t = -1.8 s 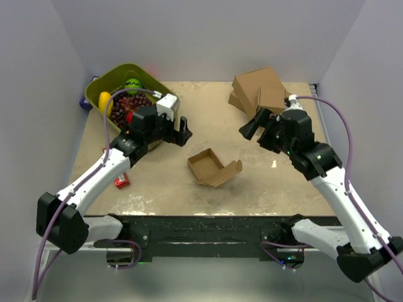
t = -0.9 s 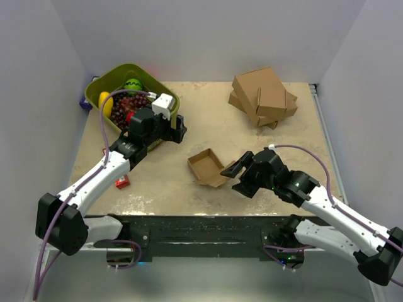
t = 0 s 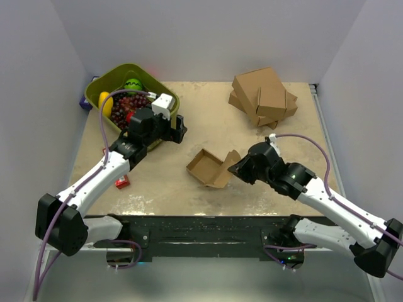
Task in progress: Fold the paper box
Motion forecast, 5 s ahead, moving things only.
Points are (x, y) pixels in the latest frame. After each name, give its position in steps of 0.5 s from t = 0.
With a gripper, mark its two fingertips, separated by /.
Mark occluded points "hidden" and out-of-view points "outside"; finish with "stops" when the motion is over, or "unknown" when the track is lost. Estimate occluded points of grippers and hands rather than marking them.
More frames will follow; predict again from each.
small brown cardboard box: (213, 169) (216, 163) (217, 162) (215, 169) (213, 174) (212, 175) (213, 171) (214, 164) (212, 159) stops
robot's left gripper: (167, 121)/(186, 128) (167, 120)/(186, 128) (179, 120)/(194, 135) (195, 135)/(199, 157) (202, 143)/(203, 162) (208, 155)/(208, 160) (209, 156)/(209, 156) (208, 148)/(208, 148) (203, 145)/(203, 145) stops
robot's right gripper: (230, 169)/(230, 169) (232, 159)/(232, 159) (231, 148)/(231, 148) (226, 160)/(226, 160) (223, 163)/(223, 163) (223, 163)/(223, 163) (225, 156)/(227, 155) (222, 143)/(242, 136) (240, 131)/(261, 127) (231, 151)/(250, 148) (227, 148)/(244, 145)

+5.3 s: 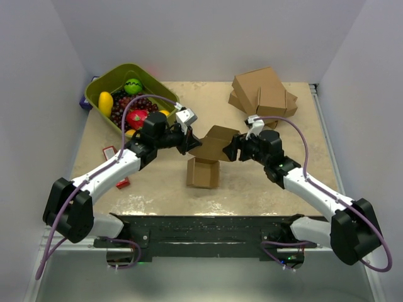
small brown cardboard box: (210, 157) (210, 156) (209, 155) (208, 153) (210, 155) (212, 147) (214, 144) (215, 146) (216, 149) (217, 153) (218, 159)
robot's left gripper: (201, 143)/(201, 143) (201, 142)/(201, 142) (200, 140)/(200, 140) (200, 138)/(200, 138) (203, 140)/(203, 140) (205, 131)/(205, 131) (207, 128)/(207, 128) (209, 132)/(209, 132) (209, 141)/(209, 141) (209, 145)/(209, 145) (207, 149)/(207, 149)
robot's right gripper: (224, 149)/(236, 145) (228, 149)/(230, 149) (228, 148)/(228, 148) (226, 146)/(227, 146) (227, 148)/(227, 148) (227, 138)/(228, 138) (230, 134)/(230, 134) (232, 137)/(232, 138) (232, 143)/(232, 143) (225, 142)/(243, 146) (226, 134)/(249, 136)

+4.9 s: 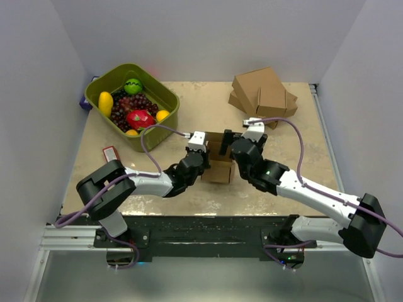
small brown cardboard box: (218, 158) (217, 162) (215, 175) (213, 172) (213, 172) (213, 172) (213, 172) (213, 172) (212, 175) (206, 176) (204, 177)
robot's left gripper: (208, 149)/(208, 149) (206, 151)/(206, 151) (201, 157)/(207, 159) (194, 161)/(208, 167) (179, 169)/(194, 175) (174, 147)/(192, 152) (196, 138)/(213, 147) (195, 144)/(210, 154) (193, 150)/(208, 161) (189, 157)/(203, 167) (188, 160)/(201, 170)
robot's right gripper: (225, 139)/(248, 142) (221, 132)/(244, 132) (228, 140)/(251, 142) (229, 142)/(252, 145) (230, 143)/(252, 146) (230, 151)/(251, 152) (220, 162)/(236, 161) (214, 166)/(227, 165) (213, 169)/(225, 167) (212, 172)/(223, 170) (213, 175)/(226, 174)

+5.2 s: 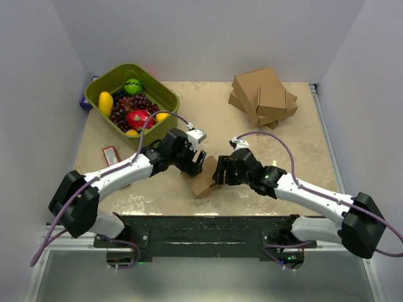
small brown cardboard box: (203, 177) (202, 178) (202, 179) (203, 179) (203, 180) (204, 180) (207, 177) (211, 171) (197, 184) stops
robot's left gripper: (188, 160)/(201, 170) (187, 162)/(201, 171) (188, 164)/(200, 174) (188, 166)/(201, 175) (186, 155)/(200, 166) (188, 156)/(201, 167) (190, 156)/(202, 168) (190, 157)/(202, 169) (188, 151)/(201, 165) (179, 145)/(195, 156) (179, 144)/(194, 156)
robot's right gripper: (213, 177)/(227, 176) (213, 181)/(226, 180) (213, 182)/(226, 181) (214, 181)/(230, 180) (213, 175)/(232, 169) (218, 167)/(229, 164) (219, 166)/(226, 164) (222, 163)/(225, 162) (223, 166)/(229, 165) (214, 168)/(222, 165) (211, 172)/(216, 171)

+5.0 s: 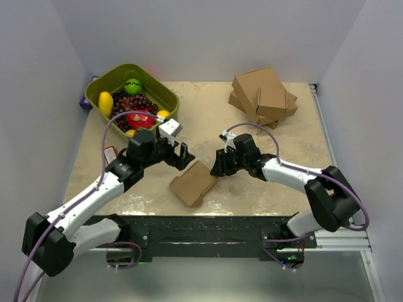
small brown cardboard box: (194, 184) (198, 176) (206, 168) (203, 169) (203, 168) (202, 163) (201, 157) (201, 157) (201, 156) (202, 154) (203, 153)
robot's left gripper: (179, 144)/(194, 156) (177, 141)/(192, 154) (176, 142)/(192, 154) (177, 147)/(193, 154) (185, 148)/(200, 153) (184, 156)/(198, 161) (182, 159)/(195, 165) (177, 141)/(193, 147) (171, 137)/(187, 145) (170, 138)/(187, 146) (173, 143)/(189, 150)
robot's right gripper: (211, 173)/(216, 171) (213, 168)/(217, 167) (216, 173)/(220, 173) (219, 166)/(234, 164) (218, 186)/(233, 183) (212, 180)/(229, 178) (219, 155)/(237, 155) (213, 177)/(229, 173) (204, 175)/(221, 172) (216, 164)/(234, 163) (220, 153)/(237, 151)

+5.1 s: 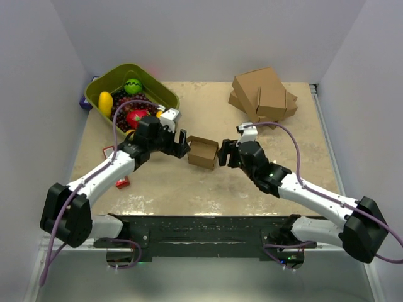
robot's left gripper: (174, 142)/(189, 148) (179, 142)/(192, 147) (184, 143)/(192, 147) (190, 145)/(194, 147) (191, 146)/(194, 147) (191, 146)/(193, 147) (192, 146)/(194, 147) (189, 146)/(197, 150) (184, 141)/(192, 146) (187, 145)/(190, 147) (187, 145)/(190, 147)
robot's right gripper: (218, 152)/(233, 150) (216, 155)/(227, 153) (216, 151)/(221, 150) (218, 149)/(219, 149) (218, 148)/(218, 148) (217, 147)/(217, 147) (218, 150)/(218, 150) (218, 151)/(219, 151) (218, 151)/(218, 151) (218, 152)/(220, 152) (216, 154)/(221, 154)

